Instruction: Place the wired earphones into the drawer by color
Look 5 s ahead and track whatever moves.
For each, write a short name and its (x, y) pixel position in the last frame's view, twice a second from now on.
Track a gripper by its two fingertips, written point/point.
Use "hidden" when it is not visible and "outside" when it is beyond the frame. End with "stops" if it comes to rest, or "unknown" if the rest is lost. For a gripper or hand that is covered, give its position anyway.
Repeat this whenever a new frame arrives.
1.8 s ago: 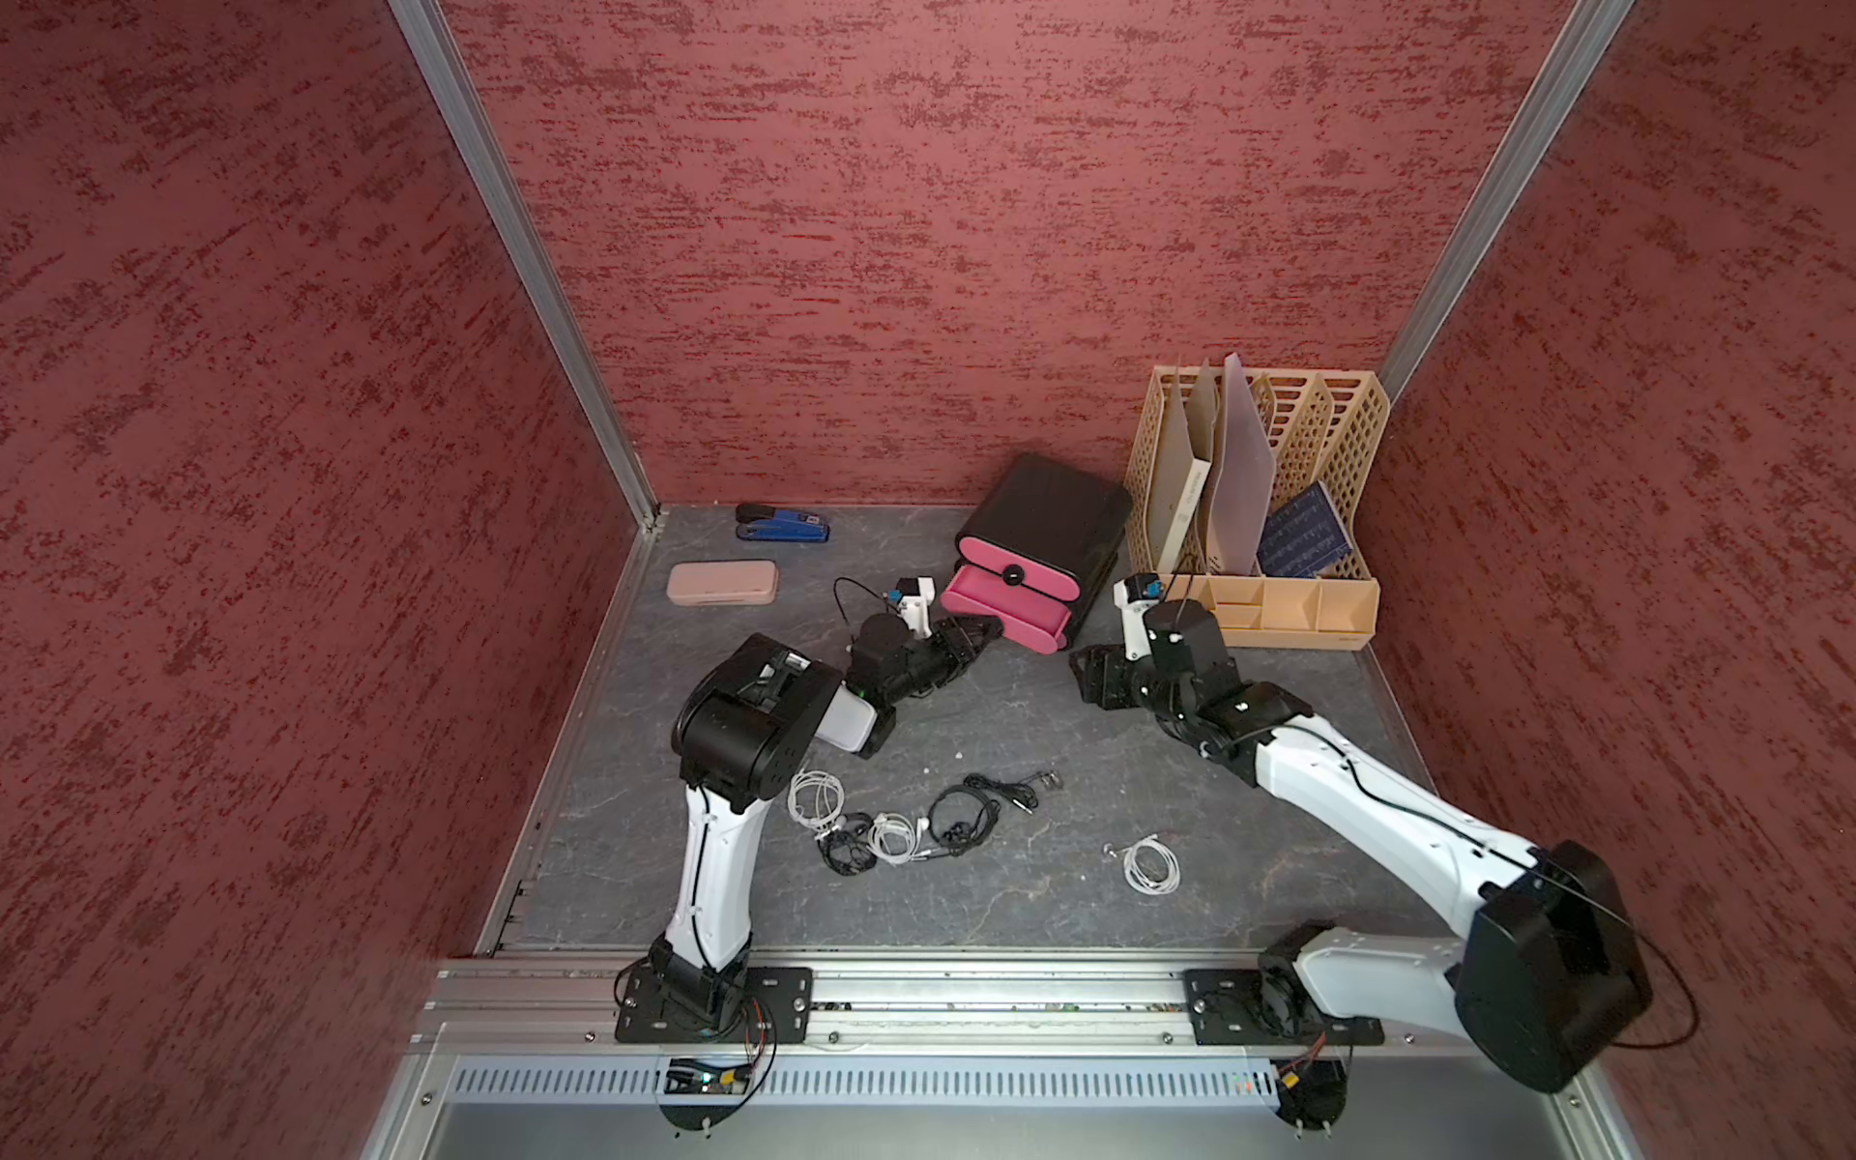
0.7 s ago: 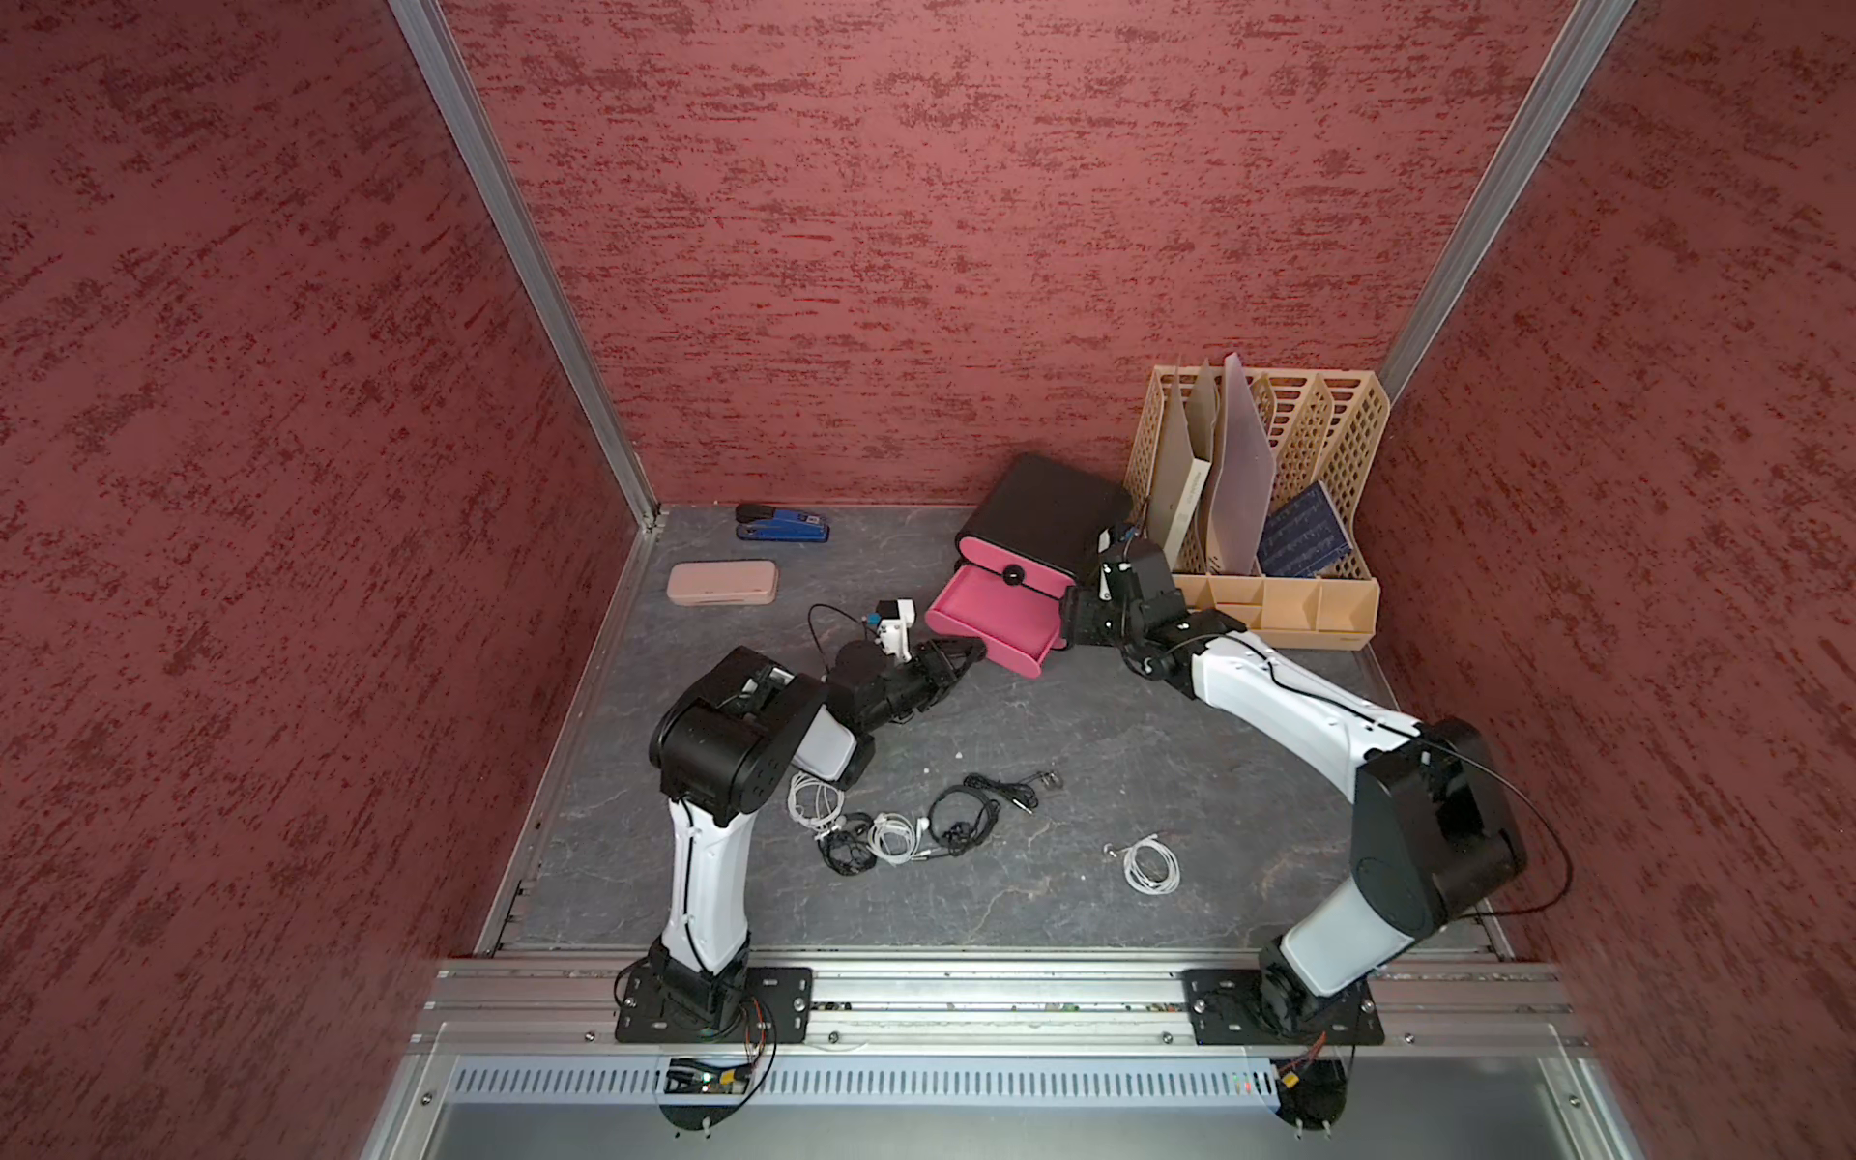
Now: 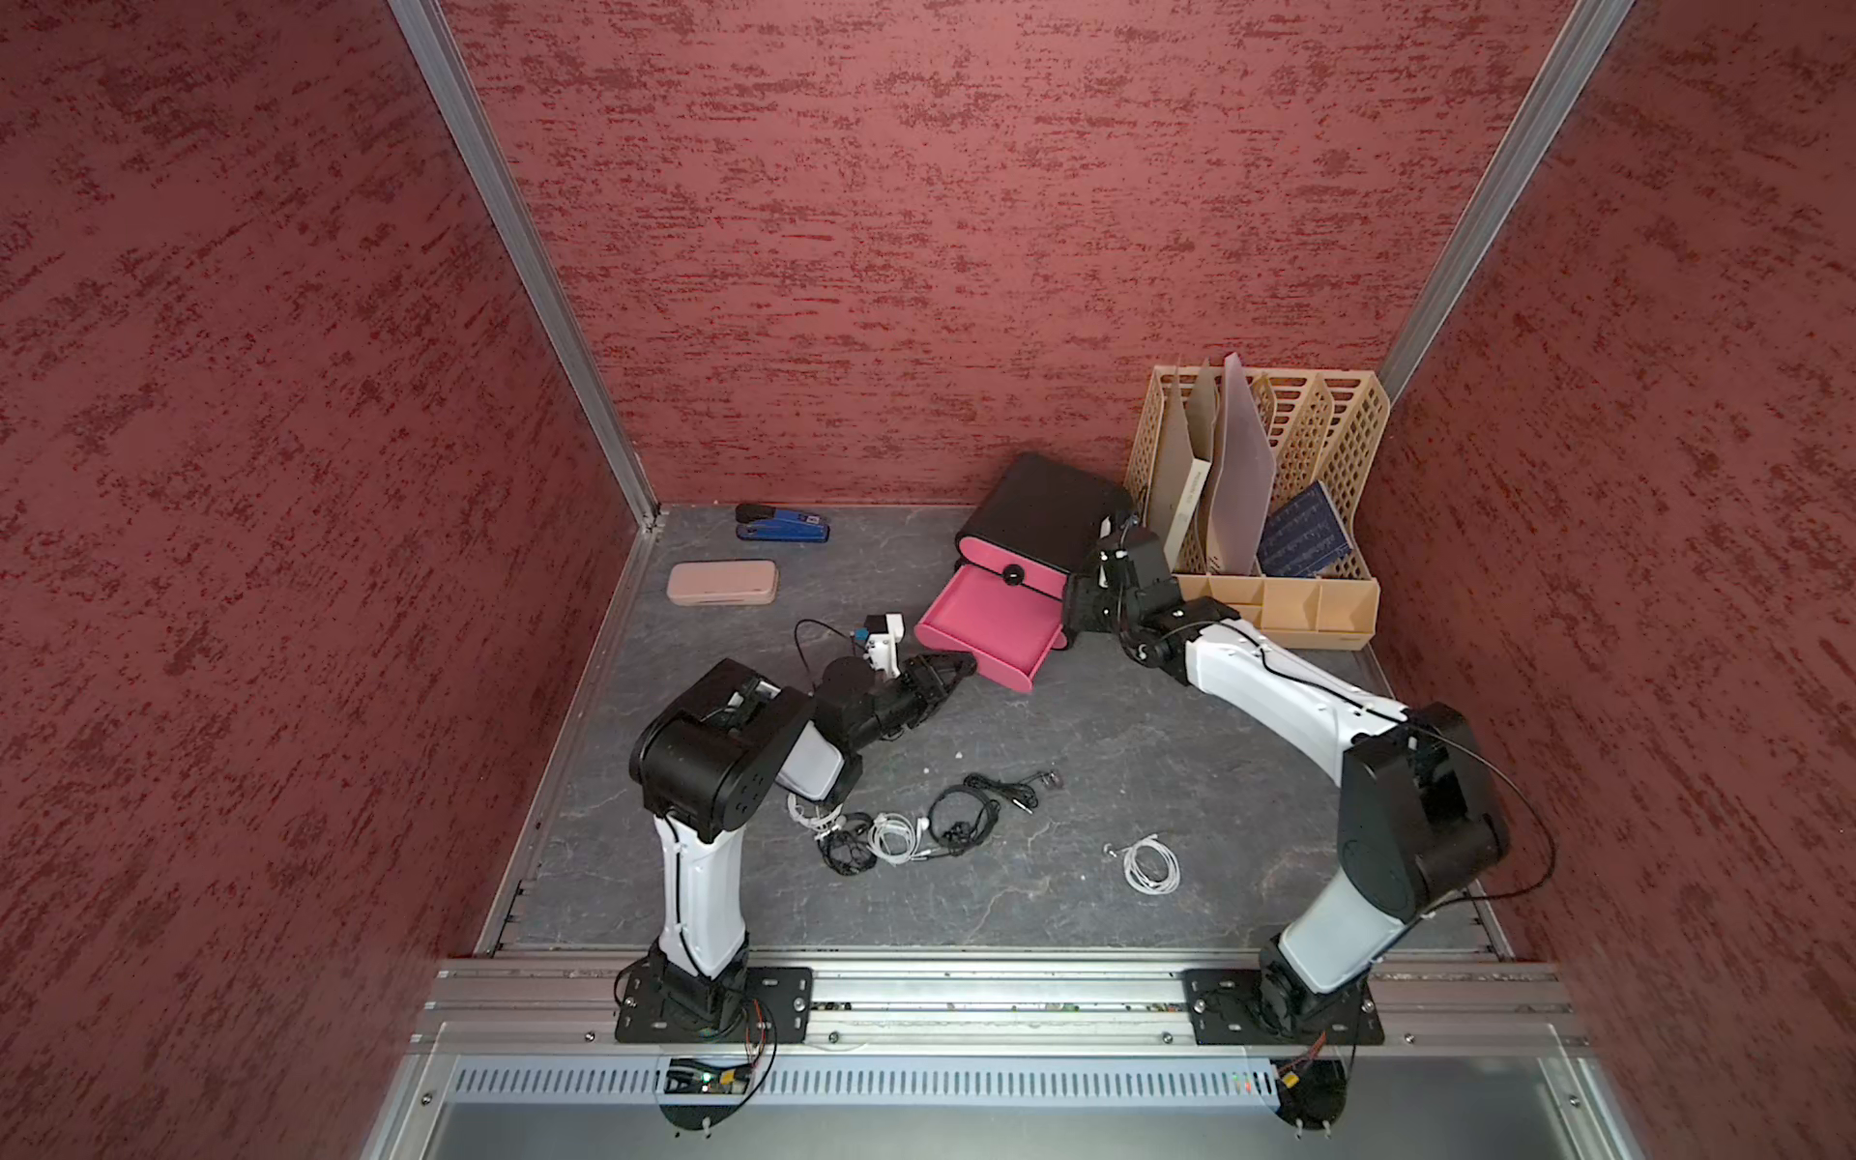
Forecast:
white wired earphones: (1148, 864) (1148, 864) (1148, 864) (1148, 864) (1148, 864) (1148, 864) (1148, 864) (1148, 862) (1145, 854) (1143, 848) (1139, 823)
robot's left gripper: (964, 666)/(971, 658) (956, 671)/(965, 658) (949, 678)/(962, 660) (933, 691)/(952, 668) (902, 690)/(931, 667) (841, 674)/(896, 669) (825, 717)/(886, 720) stops
robot's right gripper: (1069, 589)/(1116, 594) (1069, 592)/(1116, 595) (1067, 590)/(1114, 593) (1080, 620)/(1127, 622) (1092, 704)/(1138, 707) (1096, 788)/(1142, 796) (1110, 841)/(1155, 851) (1110, 841)/(1146, 850) (1115, 837)/(1135, 842) (1120, 836)/(1126, 838) (1120, 818)/(1125, 819)

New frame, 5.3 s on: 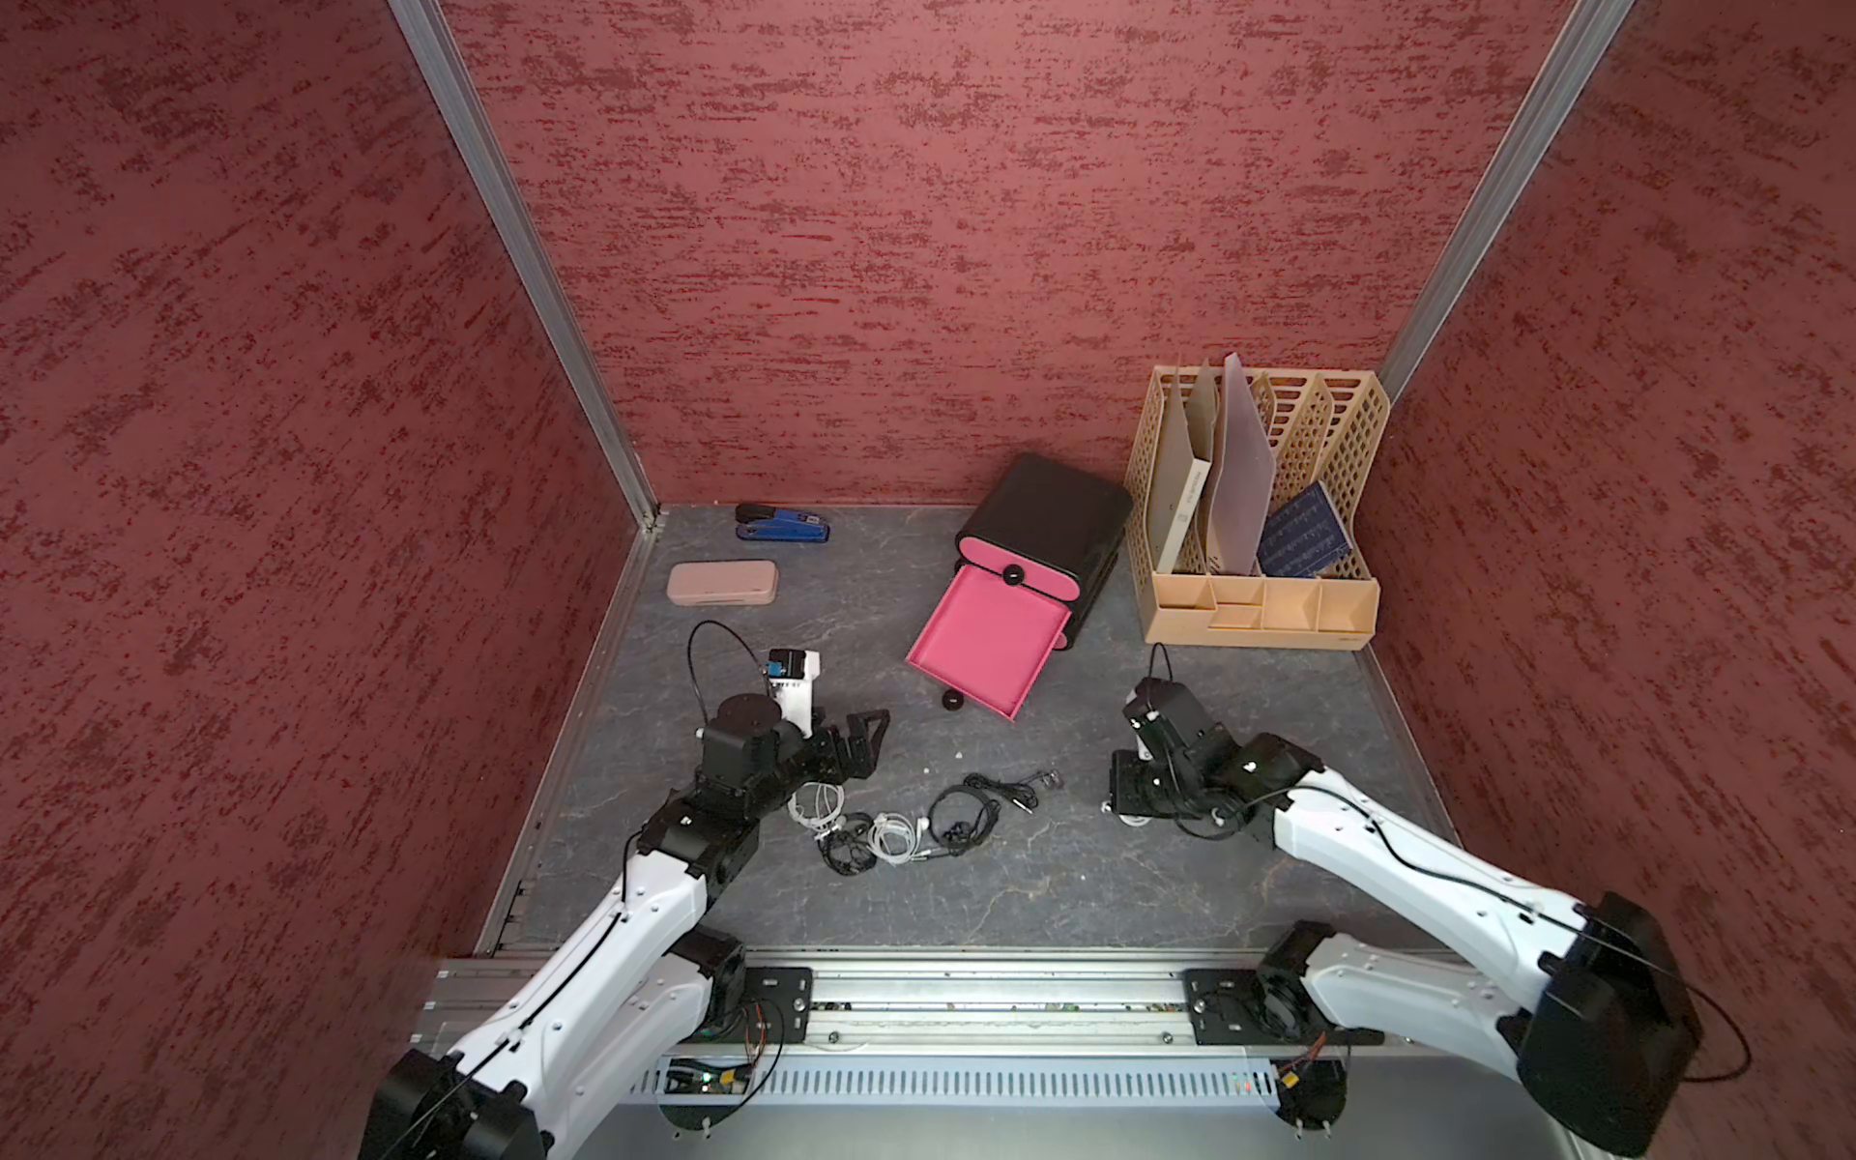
white wired earphones: (1137, 803) (1093, 734) hidden hidden hidden (974, 666) stops
robot's left gripper: (826, 711)/(887, 717) (826, 712)/(887, 717) (825, 712)/(887, 717) (826, 712)/(888, 717) (827, 712)/(888, 717) (830, 721)/(891, 725) (851, 770)/(917, 777) (849, 805)/(910, 814) (859, 817)/(903, 824) (867, 823)/(902, 829) (875, 825)/(899, 829)
robot's right gripper: (1112, 787)/(1117, 787) (1054, 704)/(1059, 704) (993, 661)/(997, 661) (967, 644)/(970, 643) (949, 645)/(982, 638) (1000, 649)/(1040, 640) (1054, 712)/(1095, 697) (1060, 697)/(1103, 684) stops

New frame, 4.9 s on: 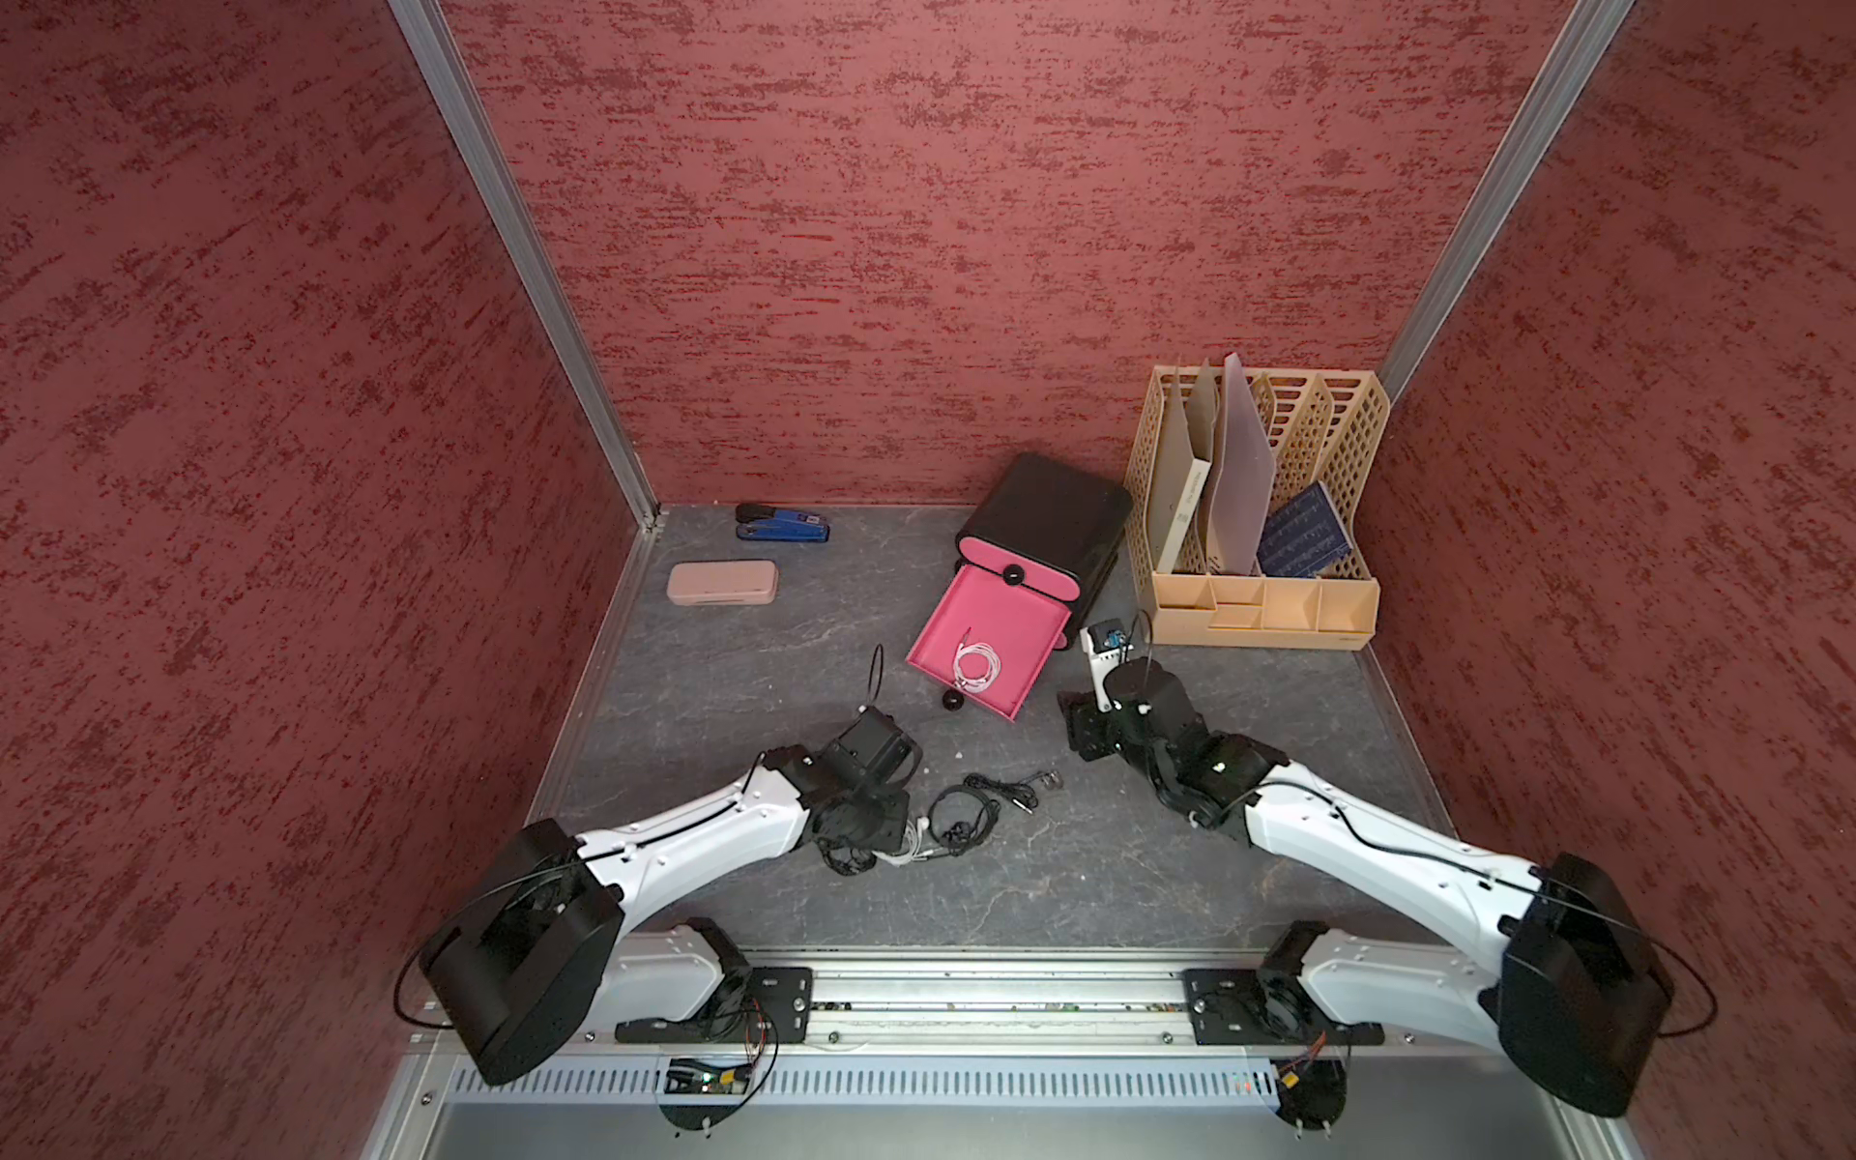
white wired earphones: (896, 838) (899, 838) (902, 835) (902, 814) (912, 762) (963, 687) (983, 632) (998, 618) (986, 623) (983, 644) (983, 644)
robot's left gripper: (873, 825)/(899, 829) (880, 830)/(893, 832) (886, 830)/(887, 830) (880, 799)/(881, 799) (892, 748)/(894, 748) (945, 674)/(946, 674) (969, 623)/(970, 623) (981, 609)/(982, 609) (962, 601)/(979, 602) (911, 596)/(971, 594) (829, 678)/(898, 671)
robot's right gripper: (1061, 696)/(1104, 683) (1061, 697)/(1104, 684) (1061, 697)/(1104, 684) (1062, 696)/(1106, 683) (1068, 691)/(1113, 679) (1087, 687)/(1134, 677) (1095, 682)/(1142, 673) (1095, 683)/(1143, 675) (1092, 686)/(1140, 677) (1079, 695)/(1126, 684) (1052, 713)/(1094, 698)

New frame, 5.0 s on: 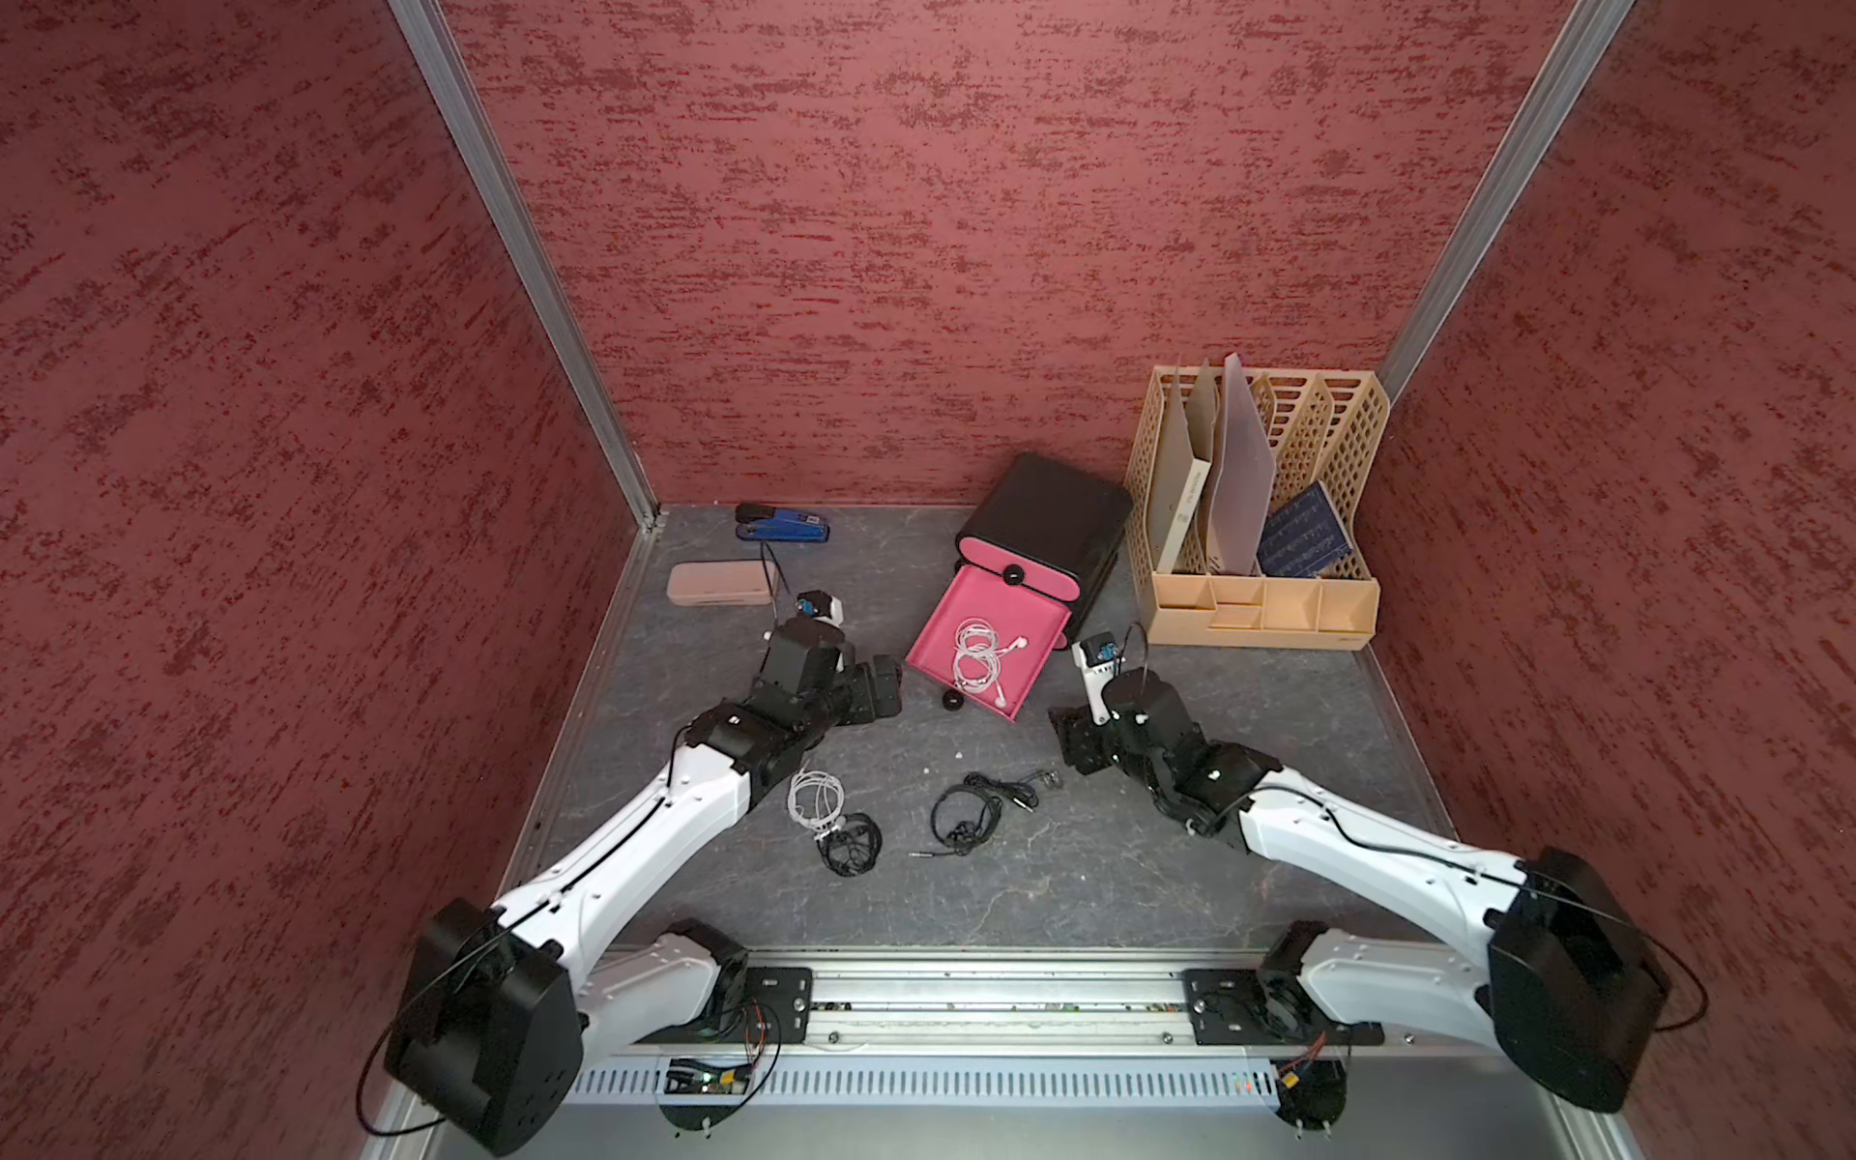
white wired earphones: (818, 800) (818, 800) (818, 800) (818, 800) (818, 800) (826, 798) (826, 797) (837, 752) hidden hidden hidden
robot's left gripper: (829, 678)/(898, 671) (794, 762)/(864, 747) (807, 785)/(866, 774) (811, 792)/(866, 782) (825, 796)/(858, 790) (843, 792)/(850, 791) (846, 791)/(848, 790) (854, 729)/(856, 729) (911, 678)/(913, 678) (985, 636)/(987, 636) (1012, 621)/(1014, 621)
robot's right gripper: (1052, 713)/(1094, 698) (1045, 713)/(1088, 698) (1044, 712)/(1087, 698) (1044, 712)/(1087, 698) (1044, 712)/(1087, 698) (1044, 712)/(1087, 698) (1044, 712)/(1087, 698) (1048, 707)/(1091, 693) (1064, 694)/(1109, 682) (1082, 685)/(1129, 676) (1087, 683)/(1135, 675)

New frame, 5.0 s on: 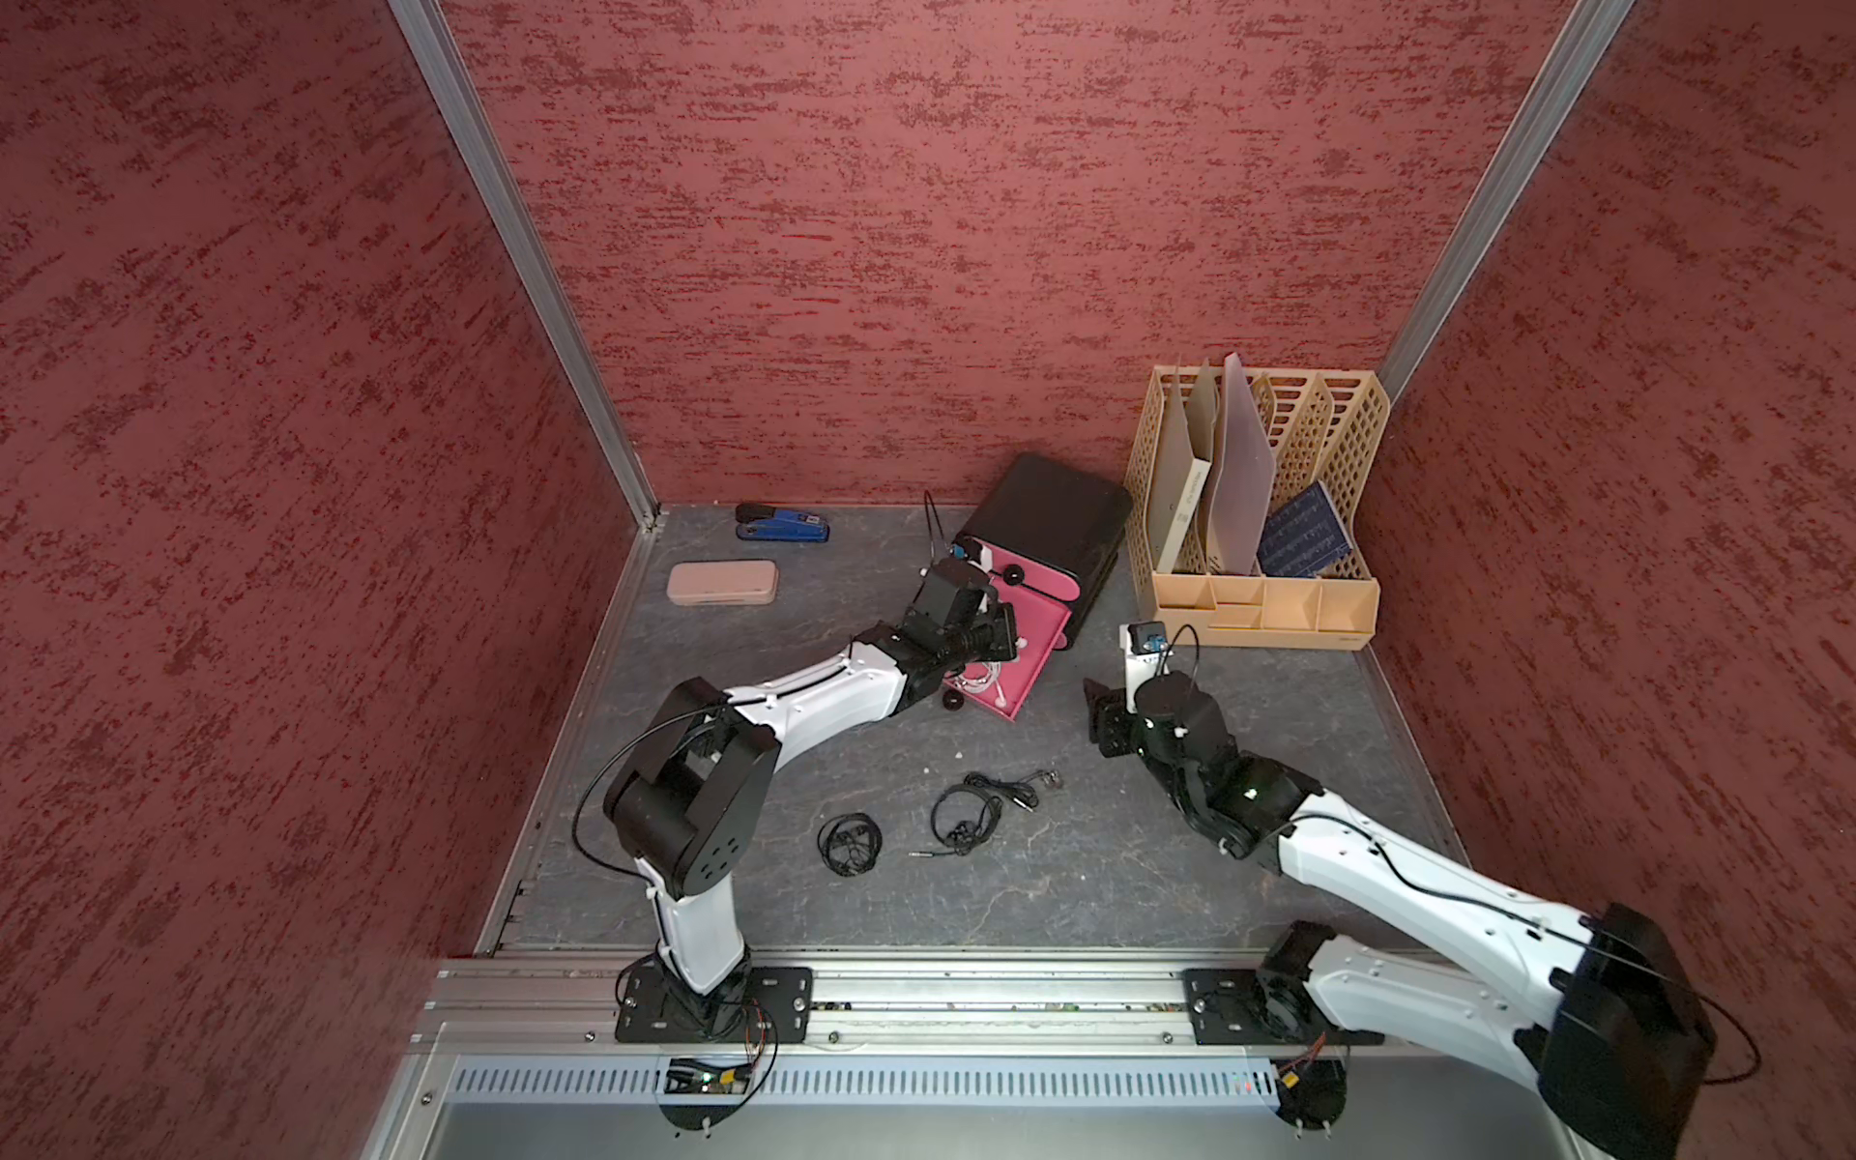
robot's left gripper: (1012, 621)/(1014, 621) (1027, 617)/(1028, 617) (1013, 617)/(1040, 615) (943, 642)/(1000, 640) (897, 683)/(948, 685) (900, 701)/(943, 702) (917, 710)/(951, 710) (937, 708)/(961, 708) (949, 702)/(964, 702) stops
robot's right gripper: (1087, 683)/(1135, 675) (1088, 683)/(1136, 675) (1089, 683)/(1136, 675) (1085, 686)/(1135, 678) (1071, 668)/(1118, 658) (1078, 607)/(1124, 614) (1074, 594)/(1116, 607) (1085, 583)/(1127, 595) stops

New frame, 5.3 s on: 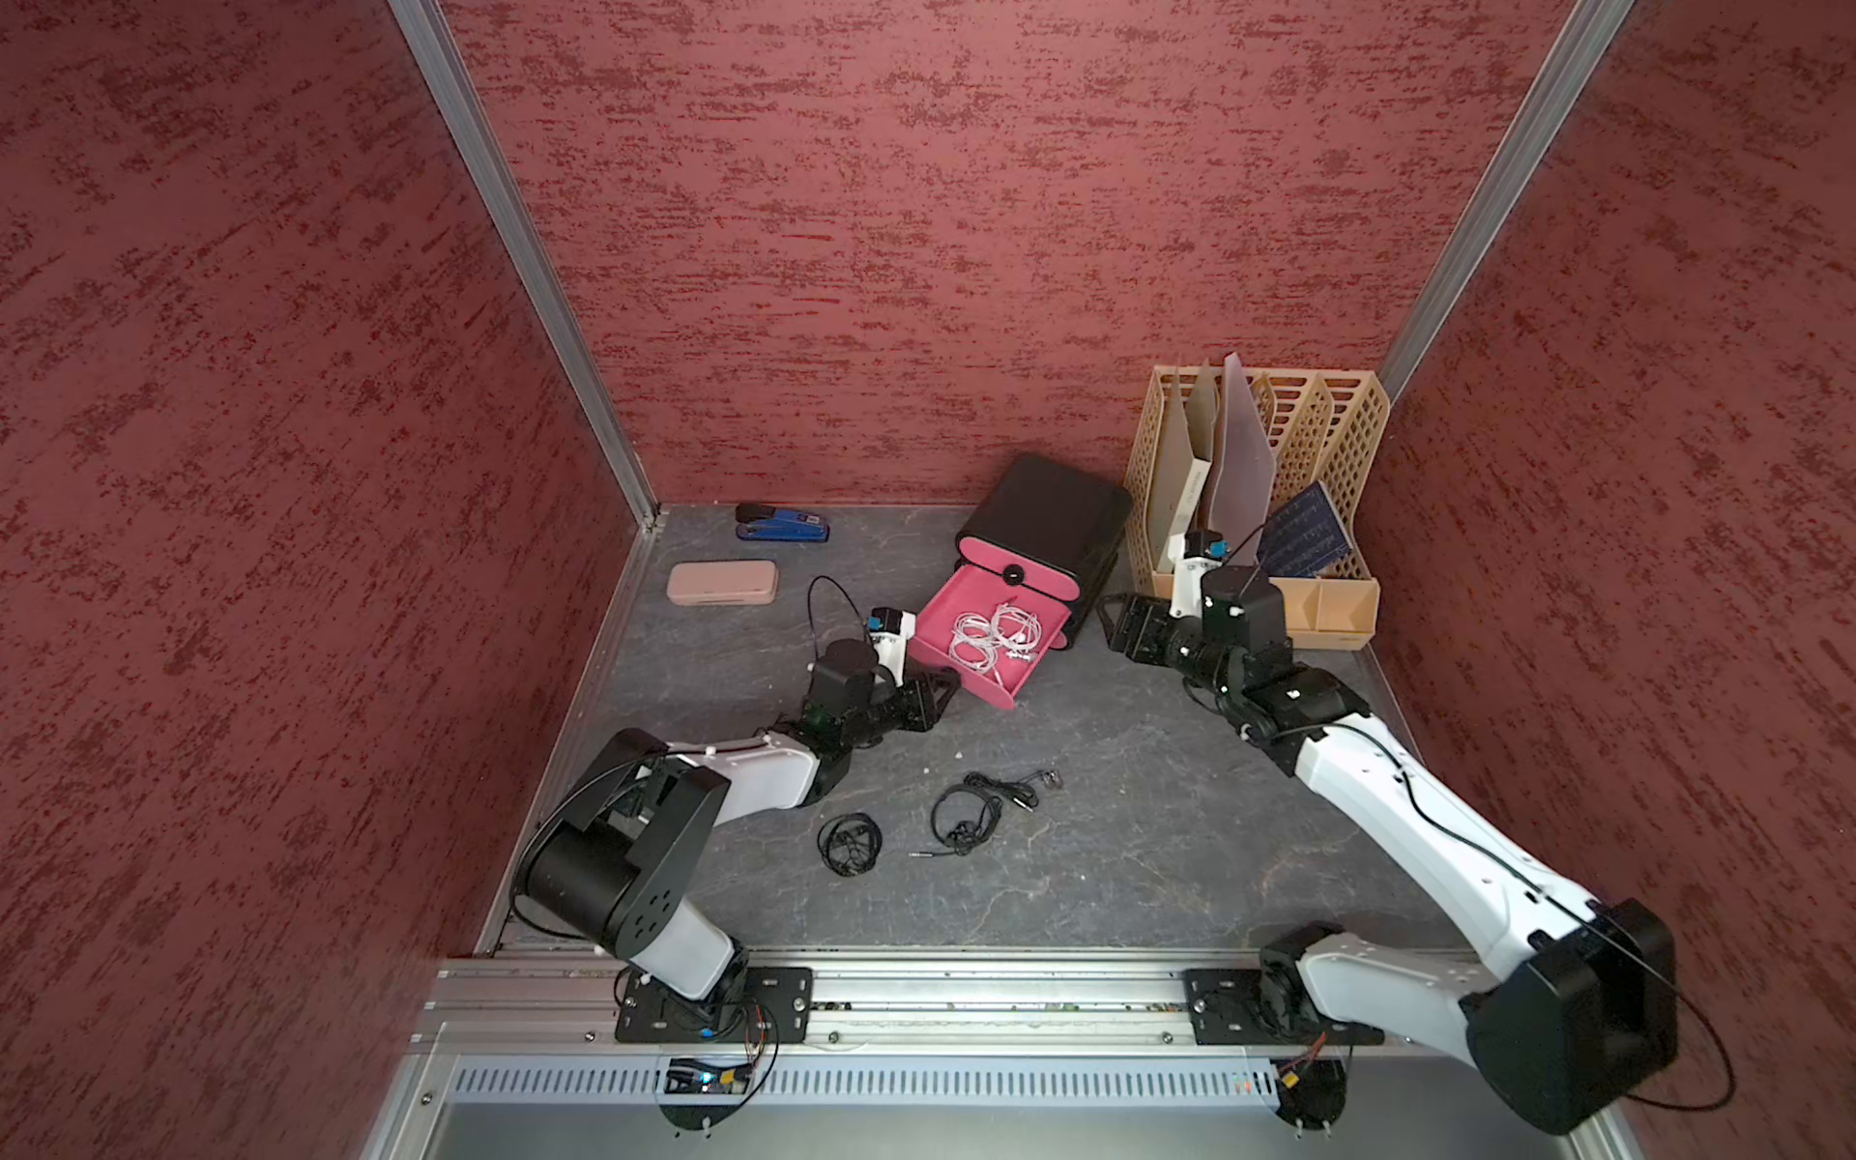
pink drawer: (992, 632) (998, 626) (1003, 621) (1005, 618) (993, 625) (974, 638) (964, 644) (955, 650) (956, 649) (965, 640) (971, 632)
black and pink drawer cabinet: (1044, 542) (1047, 539) (1051, 536) (1053, 534) (1046, 541) (1032, 553) (1024, 560) stops
white wired earphones: (977, 652) (983, 644) (987, 640) (988, 638) (976, 644) (957, 655) (948, 663) (940, 670) (941, 674) (952, 664) (960, 650)
white wired earphones: (983, 632) (989, 629) (992, 626) (994, 622) (983, 626) (965, 638) (957, 645) (949, 652) (950, 654) (962, 643) (971, 632)
white wired earphones: (1015, 629) (1021, 623) (1024, 620) (1025, 618) (1016, 625) (1000, 638) (992, 644) (983, 650) (983, 649) (994, 640) (1003, 632)
robot's left gripper: (943, 679)/(959, 680) (950, 674)/(966, 675) (955, 668)/(971, 669) (958, 666)/(974, 667) (938, 670)/(954, 671) (910, 682)/(925, 683) (895, 697)/(911, 698) (894, 701)/(910, 702) (907, 707)/(922, 707) (919, 689)/(934, 689) (938, 663)/(952, 662)
robot's right gripper: (1100, 601)/(1145, 609) (1108, 618)/(1154, 624) (1112, 620)/(1159, 625) (1108, 618)/(1155, 623) (1082, 602)/(1126, 608) (1057, 586)/(1101, 591) (1049, 574)/(1095, 582) stops

